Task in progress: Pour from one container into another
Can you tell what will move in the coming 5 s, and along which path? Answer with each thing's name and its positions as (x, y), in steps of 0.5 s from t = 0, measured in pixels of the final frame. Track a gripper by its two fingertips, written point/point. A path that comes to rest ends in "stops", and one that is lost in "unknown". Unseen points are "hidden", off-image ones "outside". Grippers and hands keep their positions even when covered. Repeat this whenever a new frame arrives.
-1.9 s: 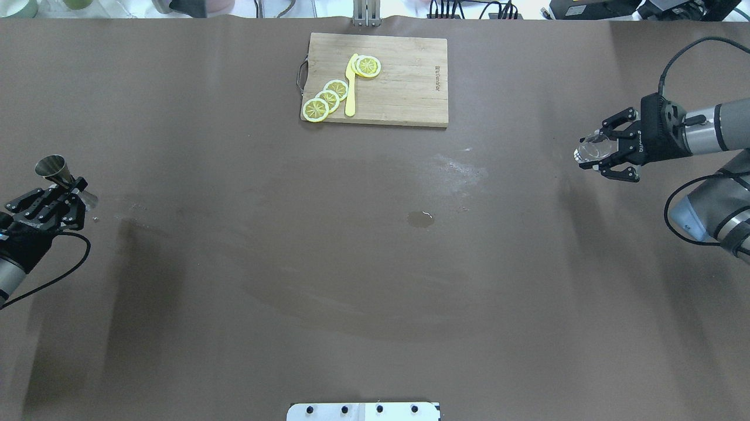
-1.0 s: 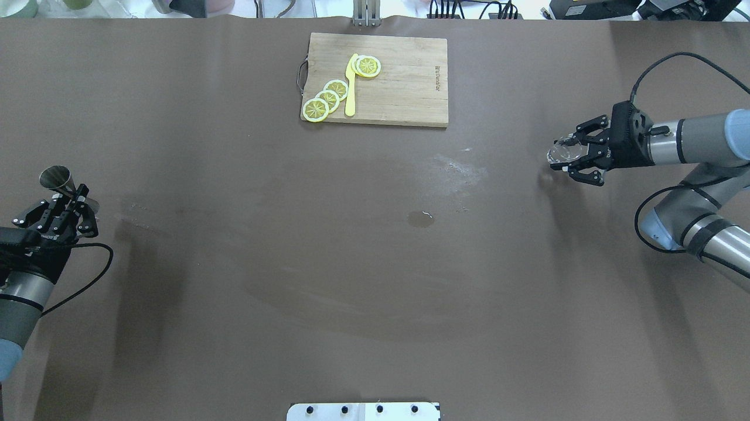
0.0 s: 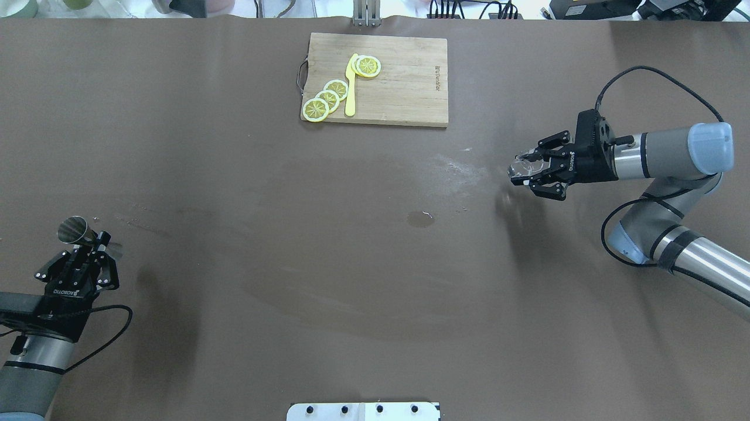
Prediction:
metal double-cone jigger: (89, 237) (95, 249) (97, 251) (98, 253) stops
small clear glass cup: (526, 167) (507, 190) (504, 197) (504, 198) (503, 201) stops
robot's left gripper: (95, 236)/(106, 237) (103, 243)/(113, 244) (103, 245)/(113, 245) (104, 245)/(114, 246) (100, 247)/(118, 248) (82, 255)/(126, 259) (68, 266)/(115, 272) (46, 264)/(95, 271) (26, 248)/(73, 253) (27, 234)/(72, 236) (32, 231)/(72, 229)
robot's right gripper: (505, 188)/(509, 168) (493, 205)/(495, 185) (492, 207)/(494, 188) (494, 208)/(495, 189) (493, 210)/(495, 191) (492, 214)/(494, 194) (494, 219)/(497, 191) (497, 219)/(500, 183) (512, 206)/(515, 168) (569, 142)/(580, 105) (617, 88)/(643, 58)

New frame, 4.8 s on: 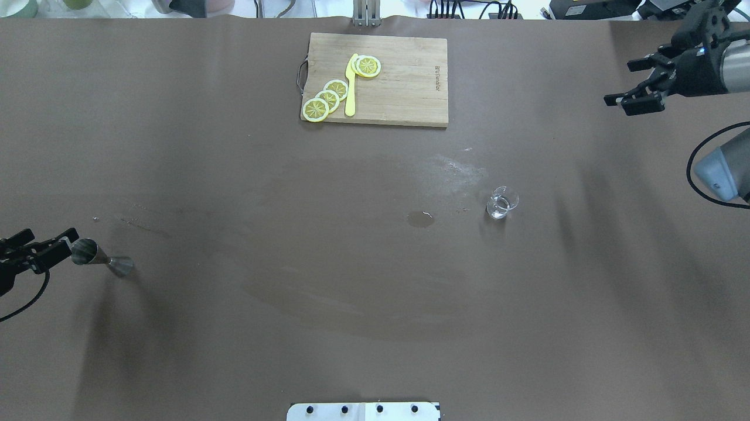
robot's left gripper: (33, 233)/(75, 232) (26, 225)/(66, 222) (30, 217)/(69, 210) (8, 216)/(46, 206) outside outside outside outside outside outside outside
robot's right gripper: (605, 100)/(627, 67) (636, 79)/(667, 53) (670, 88)/(707, 70) (696, 103)/(738, 92) (740, 122)/outside outside outside outside outside outside outside

